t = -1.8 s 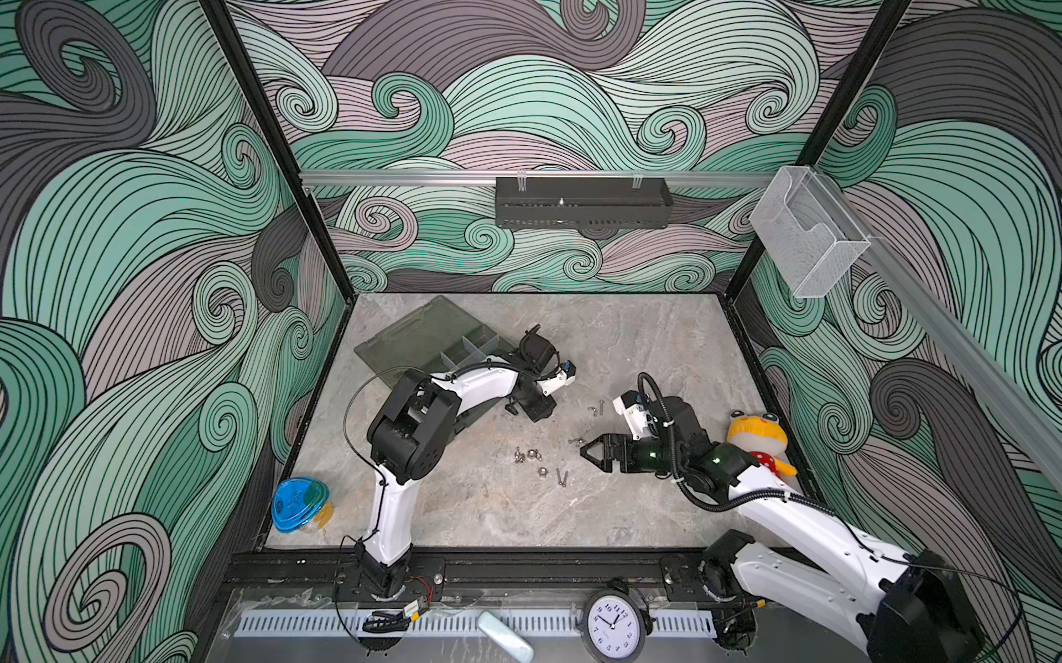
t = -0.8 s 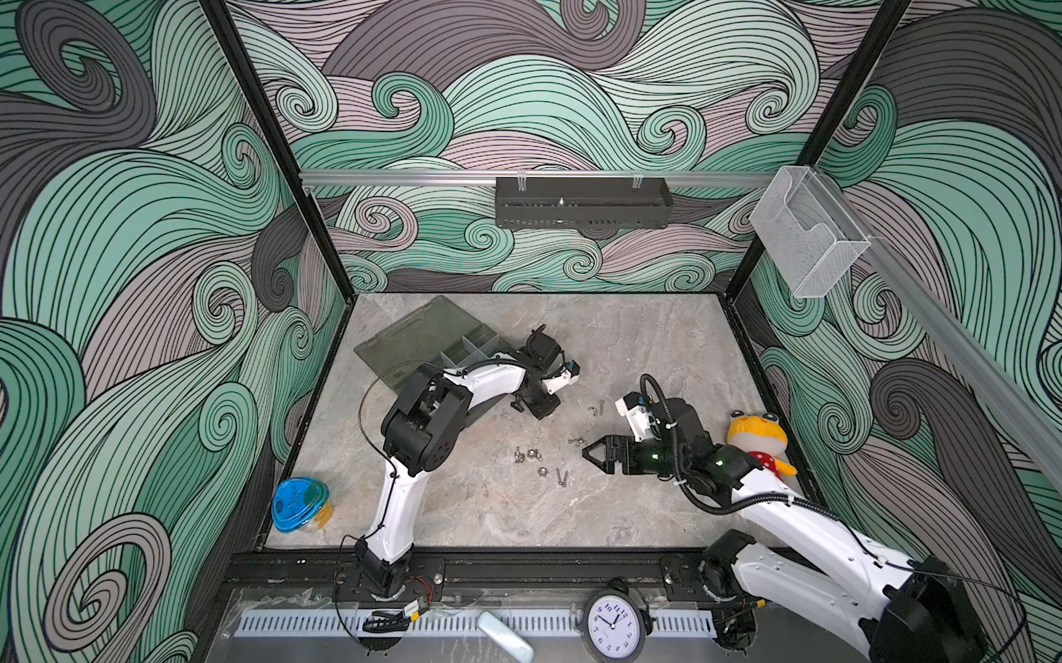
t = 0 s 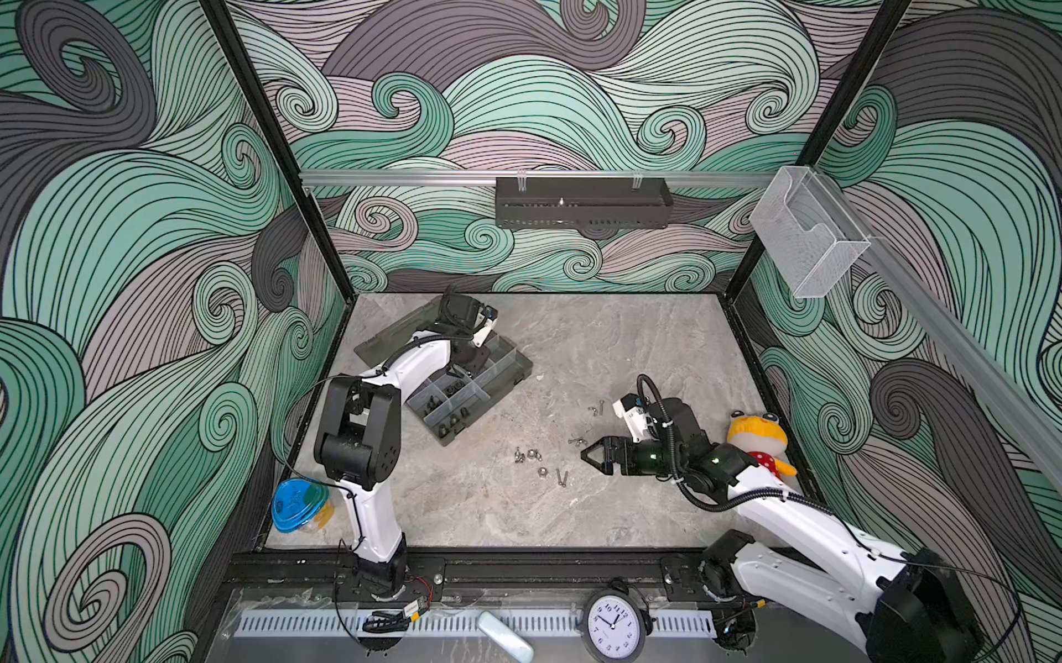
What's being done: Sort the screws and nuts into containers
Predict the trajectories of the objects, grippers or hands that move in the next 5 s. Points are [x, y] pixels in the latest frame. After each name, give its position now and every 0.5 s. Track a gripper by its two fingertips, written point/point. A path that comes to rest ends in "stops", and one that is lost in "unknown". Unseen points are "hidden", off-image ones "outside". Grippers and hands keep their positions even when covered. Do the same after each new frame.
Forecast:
robot's left gripper: [473, 355]/[479, 359] [466, 359]/[475, 364] [510, 413]/[517, 423] [524, 448]/[527, 463] [523, 448]/[525, 464] [532, 445]/[533, 460] [529, 447]/[530, 456] [522, 408]/[525, 414] [472, 346]/[477, 350] [468, 353]/[477, 359] [488, 374]/[498, 381]
robot's right gripper: [582, 455]/[610, 456] [582, 454]/[611, 456] [582, 455]/[610, 456] [585, 460]/[613, 461] [587, 464]/[615, 465] [587, 466]/[615, 467] [586, 467]/[615, 468] [583, 463]/[611, 465] [563, 446]/[590, 446] [563, 447]/[590, 446] [575, 465]/[602, 463]

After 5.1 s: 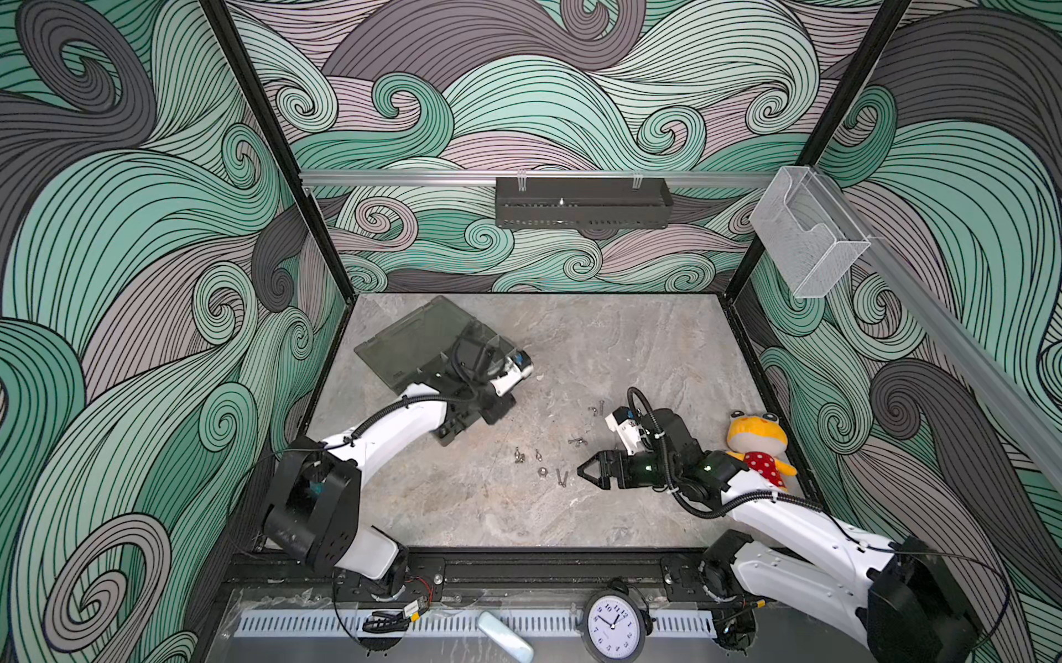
second silver hex nut: [543, 471] [543, 471] hidden hidden hidden hidden hidden hidden hidden [478, 368] [478, 368]
robot's left gripper: [506, 394]/[515, 405] [534, 459]/[535, 475] [538, 468]/[537, 484] [542, 465]/[541, 481] [542, 459]/[542, 467] [500, 386]/[504, 392] [472, 358]/[479, 363] [475, 370]/[483, 376] [502, 427]/[510, 434] [505, 442]/[515, 448] [512, 440]/[521, 446]
robot's right gripper: [578, 471]/[606, 470] [590, 485]/[618, 485] [593, 492]/[619, 491] [593, 494]/[619, 493] [592, 487]/[620, 485] [583, 455]/[611, 454] [577, 446]/[604, 445] [578, 448]/[605, 448] [587, 459]/[614, 457] stops

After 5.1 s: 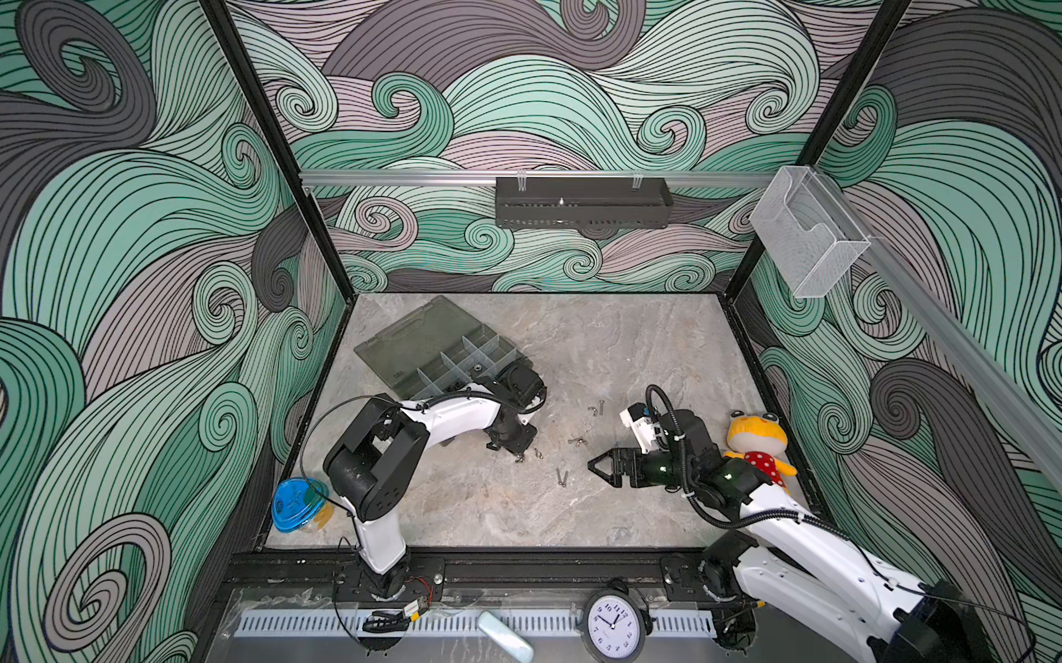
robot's left gripper: [512, 441]/[521, 447] [510, 444]/[518, 449] [512, 448]/[519, 451] [510, 452]/[518, 455] [515, 451]/[518, 452] [524, 424]/[525, 424] [508, 359]/[509, 359] [497, 339]/[498, 339] [492, 347]/[497, 348] [517, 435]/[523, 444] [519, 454]/[526, 461]
robot's right gripper: [589, 465]/[616, 464] [589, 466]/[616, 465] [589, 466]/[616, 465] [588, 466]/[615, 465] [588, 465]/[615, 464] [580, 457]/[607, 457] [560, 420]/[585, 419] [555, 425]/[581, 425] [561, 429]/[586, 429] [581, 457]/[607, 457] [585, 458]/[610, 457]

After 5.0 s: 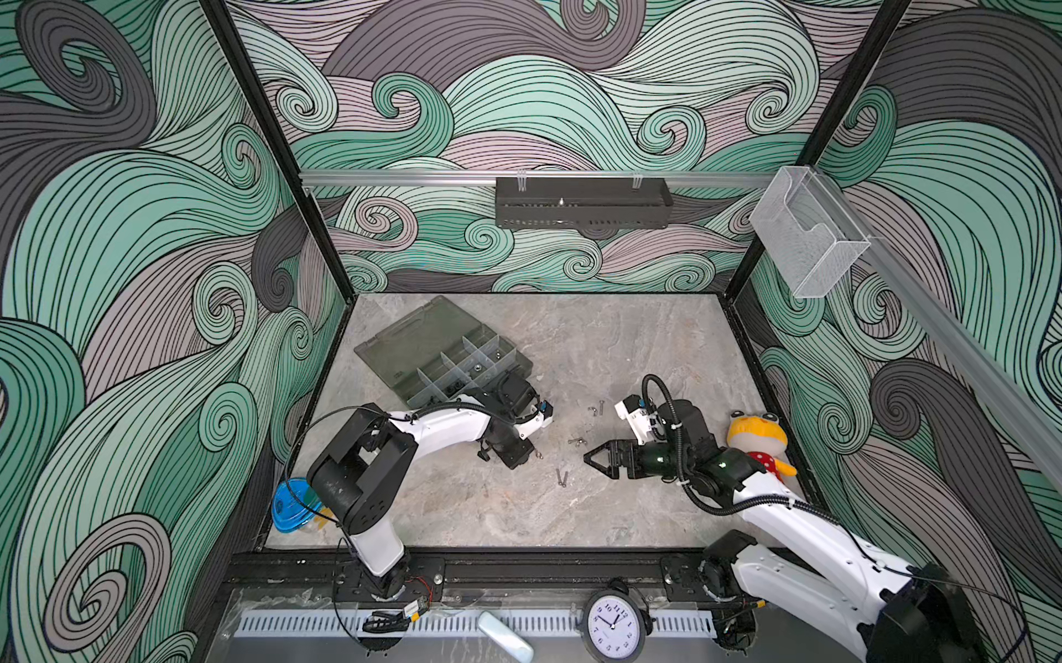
robot's left gripper: [519, 454]/[526, 461] [522, 458]/[525, 461] [525, 439]/[526, 440] [509, 356]/[510, 357] [495, 342]/[499, 344] [499, 364]/[505, 367] [528, 439]/[533, 448] [532, 445]/[536, 454] stops
robot's right gripper: [585, 458]/[610, 457] [585, 459]/[610, 458] [583, 460]/[609, 460] [561, 406]/[583, 407] [560, 411]/[584, 415] [573, 426]/[596, 428] [586, 443]/[610, 445] [590, 452]/[614, 454] stops

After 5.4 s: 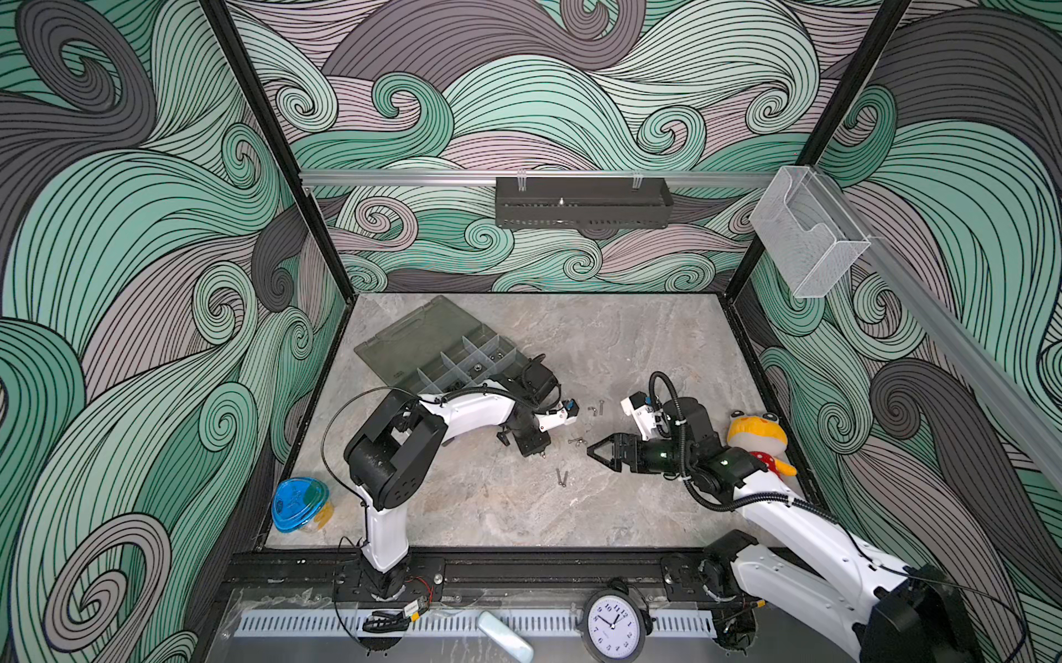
robot's left gripper: [538, 442]/[542, 451] [538, 443]/[542, 452] [540, 445]/[542, 449] [540, 441]/[540, 442] [529, 397]/[529, 397] [501, 333]/[501, 333] [496, 343]/[500, 344] [498, 357]/[503, 360] [539, 444]/[544, 452] [572, 420]/[577, 430] [583, 440]/[585, 449]
robot's right gripper: [588, 451]/[613, 454] [588, 450]/[612, 453] [588, 450]/[612, 453] [587, 450]/[611, 453] [578, 434]/[602, 438] [567, 423]/[590, 428] [565, 421]/[589, 426] [582, 439]/[605, 442] [596, 467]/[620, 470] [605, 467]/[632, 473] [611, 467]/[641, 477]

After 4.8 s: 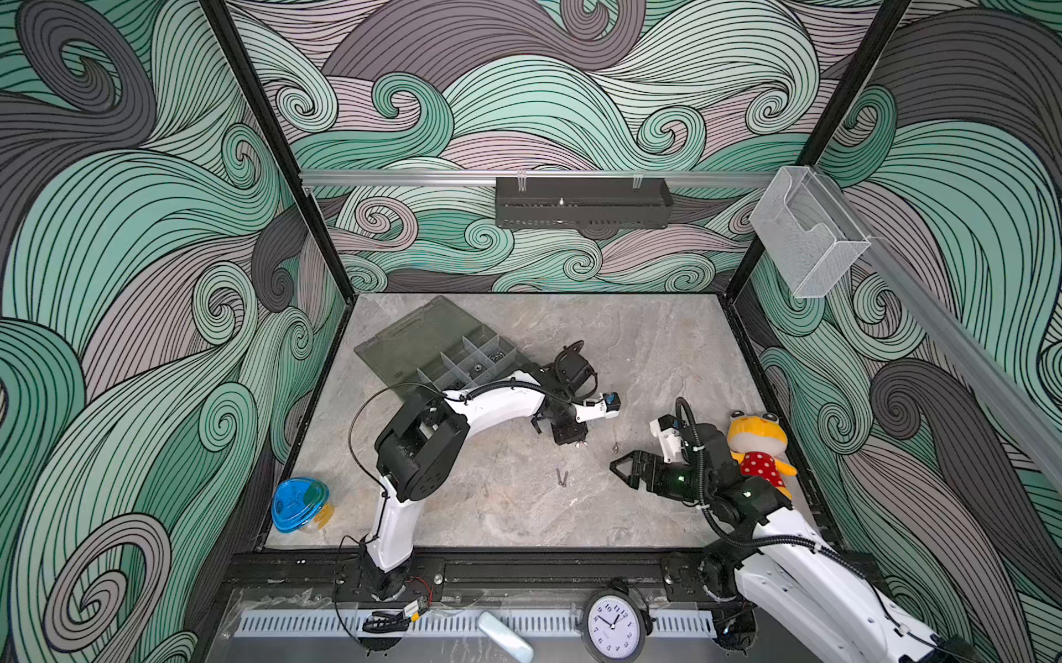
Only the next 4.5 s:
fourth silver wing nut: [577, 441] hidden hidden hidden hidden hidden hidden hidden hidden [499, 355]
robot's left gripper: [581, 431]/[583, 440] [583, 443]/[584, 451] [579, 442]/[580, 451] [582, 436]/[584, 446] [582, 437]/[582, 439] [531, 366]/[532, 367] [500, 346]/[503, 347] [502, 352]/[507, 356] [583, 399]/[582, 412] [599, 405]/[597, 416]
robot's right gripper: [611, 466]/[641, 475] [611, 465]/[640, 475] [611, 466]/[640, 475] [611, 465]/[639, 474] [610, 464]/[639, 474] [589, 428]/[615, 436] [577, 425]/[603, 433] [591, 425]/[616, 432] [614, 452]/[640, 464] [618, 460]/[644, 474]

